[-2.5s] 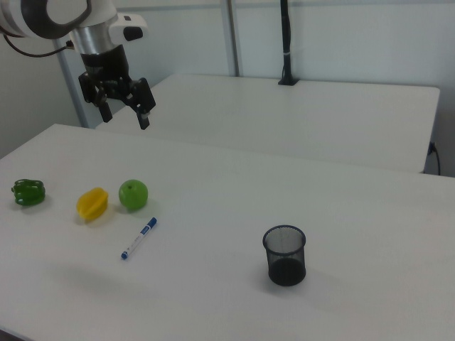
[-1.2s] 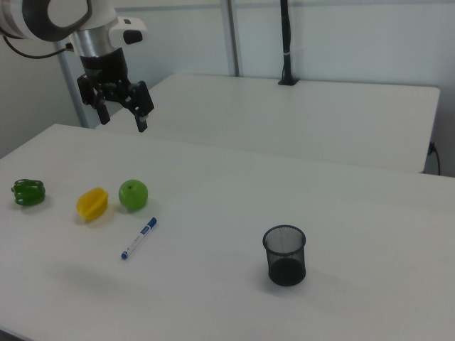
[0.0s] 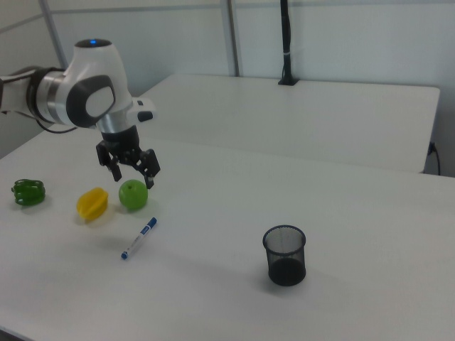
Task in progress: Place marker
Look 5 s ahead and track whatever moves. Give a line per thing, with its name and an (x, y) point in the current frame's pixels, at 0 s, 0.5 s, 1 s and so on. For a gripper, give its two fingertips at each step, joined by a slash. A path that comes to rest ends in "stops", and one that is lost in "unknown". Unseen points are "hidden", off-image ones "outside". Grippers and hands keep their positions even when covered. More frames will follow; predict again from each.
blue and white marker: (139, 238) (139, 238) (139, 238) (139, 238) (133, 222) (127, 204) (123, 185) (124, 165) (170, 160) (228, 178) (277, 198)
gripper: (151, 186)/(121, 180) (157, 207)/(131, 200) (157, 224)/(135, 219) (152, 233)/(140, 231) (149, 233)/(144, 232) (146, 215)/(141, 215) (128, 174)/(123, 172) (131, 150)/(125, 148) (187, 145)/(181, 143) (253, 162)/(247, 160) (294, 182)/(288, 181)

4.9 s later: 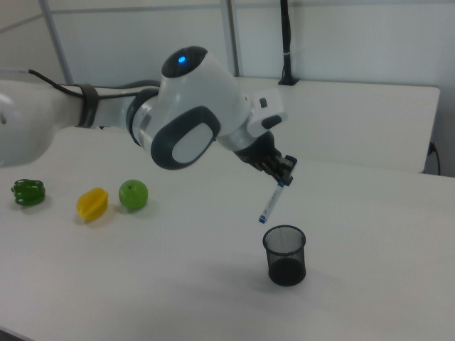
blue and white marker: (275, 197) (284, 206) (293, 215) (293, 227) (288, 240) (286, 247) stops
gripper: (290, 180)/(284, 179) (307, 194)/(302, 192) (309, 208)/(304, 206) (310, 208)/(297, 203) (313, 207)/(285, 197) (282, 190)/(249, 176) (231, 158)/(201, 138) (171, 129)/(144, 109) (145, 130)/(119, 117) (154, 133)/(122, 125) (157, 132)/(124, 126)

